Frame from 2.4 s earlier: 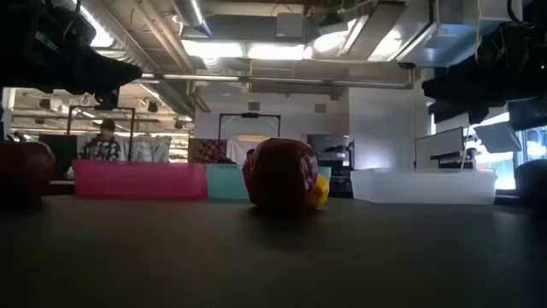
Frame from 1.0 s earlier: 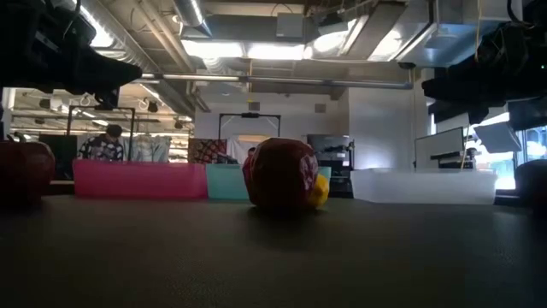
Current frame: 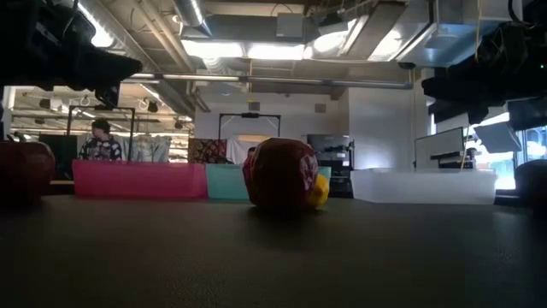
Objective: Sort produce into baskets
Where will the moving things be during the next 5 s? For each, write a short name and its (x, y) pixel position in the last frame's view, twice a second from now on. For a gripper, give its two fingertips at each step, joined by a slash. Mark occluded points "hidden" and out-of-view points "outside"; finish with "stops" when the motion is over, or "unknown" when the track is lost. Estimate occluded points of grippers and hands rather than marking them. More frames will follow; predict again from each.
yellow lemon: (311, 191) (311, 191) (311, 191) (311, 191) (311, 191) (311, 191) (311, 191) (311, 191) (311, 190) (311, 190) (319, 172)
left gripper: (143, 67)/(141, 63) (146, 39)/(144, 36) (152, 45)/(150, 42) (156, 53)/(154, 49) (156, 55)/(154, 50) (156, 56)/(155, 52) (159, 70)/(157, 66) (162, 87)/(160, 83) (163, 94)/(161, 90) stops
right gripper: (422, 85)/(425, 93) (419, 68)/(421, 75) (395, 74)/(398, 79) (344, 91)/(346, 94) (331, 119)/(334, 121) (318, 147)/(321, 149) (315, 170)/(317, 163) (315, 193)/(315, 174) (313, 199)/(314, 180) (310, 196)/(313, 181) (319, 177)/(322, 165)

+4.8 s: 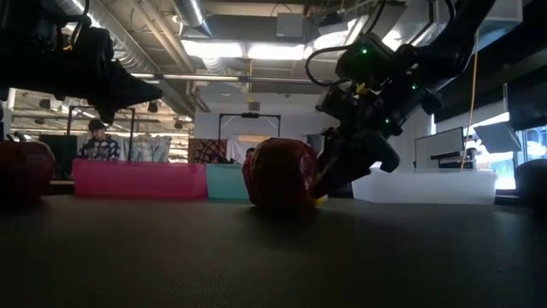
yellow lemon: (311, 189) (332, 146) (358, 136) (381, 167) (385, 178) (385, 181) (385, 185) stops
right gripper: (310, 195)/(313, 181) (332, 149)/(335, 141) (352, 138)/(359, 134) (366, 163)/(384, 160) (363, 157)/(382, 157) (357, 142)/(373, 145) (351, 127)/(364, 134) (332, 95)/(336, 108) (312, 76)/(313, 92) (296, 81)/(296, 98) (283, 118)/(285, 130)

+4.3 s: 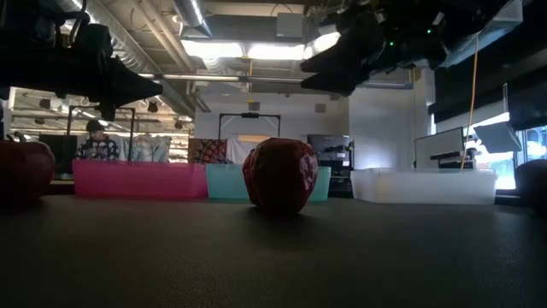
red bell pepper: (266, 181) (266, 181) (266, 181) (260, 181) (256, 181) (255, 180) (255, 180) (255, 181) (256, 181) (261, 181) (261, 182)
right gripper: (301, 67)/(301, 85) (288, 103)/(290, 117) (275, 139)/(279, 150) (265, 147)/(270, 158) (261, 152)/(266, 162) (260, 152)/(266, 163) (260, 151)/(268, 163) (245, 144)/(267, 157) (238, 153)/(265, 163) (255, 154)/(277, 166) (257, 165)/(276, 173)

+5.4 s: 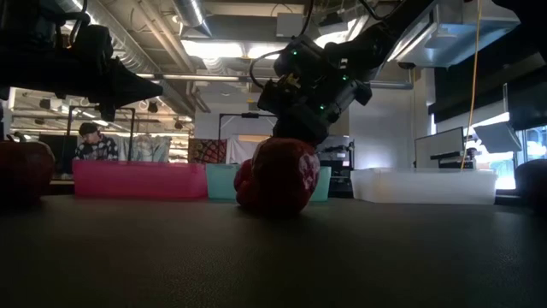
red bell pepper: (261, 184) (258, 183) (251, 138) (267, 55) (285, 79) (303, 131) (292, 123) (282, 116) (277, 112) (284, 120) (309, 147)
left gripper: (163, 92)/(162, 87) (163, 92)/(162, 87) (163, 92)/(162, 87) (163, 92)/(162, 87) (163, 92)/(162, 87) (163, 92)/(162, 87) (163, 92)/(163, 83) (166, 88)/(168, 77) (185, 73)/(188, 66) (204, 68)/(208, 64) (225, 81)/(228, 76)
right gripper: (258, 175)/(275, 178) (255, 172)/(272, 176) (253, 128)/(265, 130) (279, 33)/(284, 48) (291, 63)/(296, 73) (298, 127)/(306, 127) (290, 117)/(298, 118) (282, 106)/(292, 110) (278, 100)/(288, 105) (282, 101)/(291, 106) (295, 114)/(303, 116)

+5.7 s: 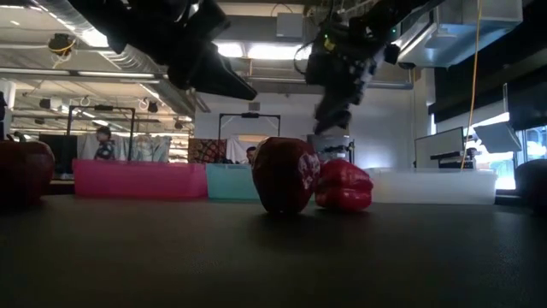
red bell pepper: (344, 185) (343, 185) (342, 185) (342, 185) (342, 185) (342, 185) (343, 185) (337, 161) (310, 118) (291, 108) (283, 112)
left gripper: (254, 98)/(256, 93) (253, 100)/(255, 96) (252, 102)/(254, 98) (252, 102)/(254, 98) (252, 102)/(254, 98) (254, 98)/(256, 93) (256, 92)/(259, 86) (256, 89)/(261, 80) (253, 92)/(262, 82) (254, 101)/(265, 91) (257, 113)/(271, 101)
right gripper: (315, 133)/(320, 131) (320, 137)/(331, 133) (326, 141)/(343, 137) (329, 141)/(345, 142) (332, 146)/(352, 149) (337, 158)/(358, 163) (338, 169)/(354, 178) (333, 154)/(343, 161) (309, 112)/(308, 112) (293, 103)/(286, 99) (286, 108)/(278, 104)

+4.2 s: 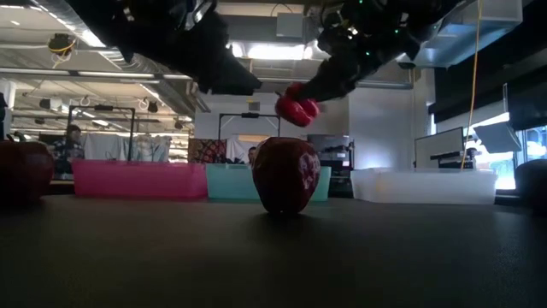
red bell pepper: (297, 105) (288, 110) (281, 112) (279, 109) (277, 108) (275, 106) (272, 109) (261, 119) hidden hidden hidden
left gripper: (251, 93)/(262, 85) (255, 106)/(267, 95) (259, 112)/(271, 100) (263, 97)/(268, 88) (262, 97)/(266, 90) (262, 96)/(267, 92) (261, 97)/(265, 94) (255, 106)/(258, 104) (242, 133)/(247, 126) (229, 163)/(238, 148) (230, 162)/(242, 146)
right gripper: (297, 100)/(291, 97) (290, 105)/(283, 101) (285, 109)/(277, 104) (284, 106)/(277, 100) (282, 104)/(275, 98) (279, 102)/(272, 97) (293, 102)/(285, 95) (328, 119)/(324, 111) (345, 138)/(341, 129) (343, 147)/(338, 137) (343, 147)/(338, 137)

